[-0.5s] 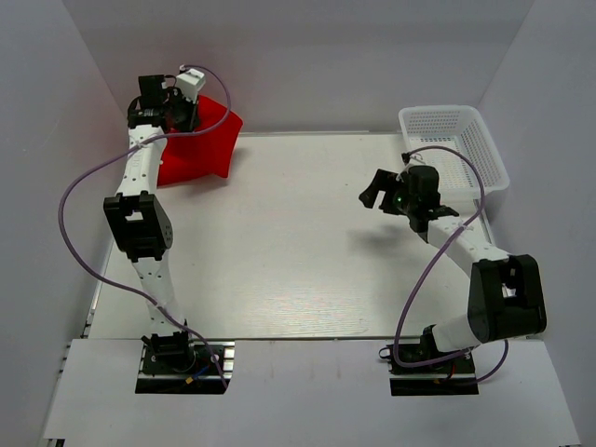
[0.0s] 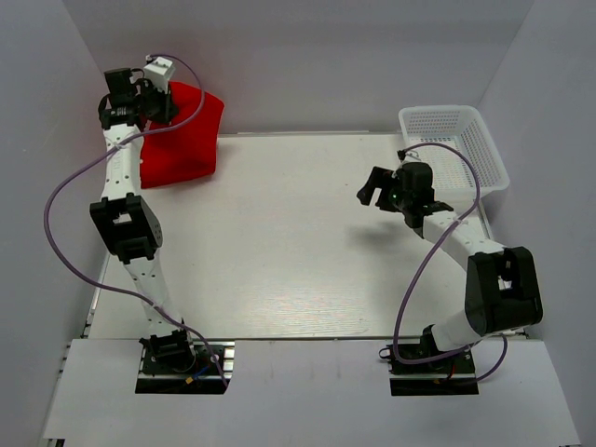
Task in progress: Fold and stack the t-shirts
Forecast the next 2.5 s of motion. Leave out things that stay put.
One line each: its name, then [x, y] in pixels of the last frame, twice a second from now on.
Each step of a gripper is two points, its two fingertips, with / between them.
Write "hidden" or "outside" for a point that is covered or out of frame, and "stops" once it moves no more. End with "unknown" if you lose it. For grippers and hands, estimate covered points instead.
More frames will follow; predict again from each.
folded red t-shirt: [181, 135] [175, 145] [174, 151] stops
robot's left gripper: [175, 109]/[177, 110] [166, 128]/[168, 128] [131, 127]/[159, 128] [139, 129]/[166, 128] [236, 169]/[264, 172] [231, 198]/[262, 199]
robot's right gripper: [359, 193]/[383, 198] [361, 192]/[386, 197] [354, 191]/[379, 196] [353, 192]/[378, 197] [352, 212]/[377, 215] [356, 221]/[380, 223]

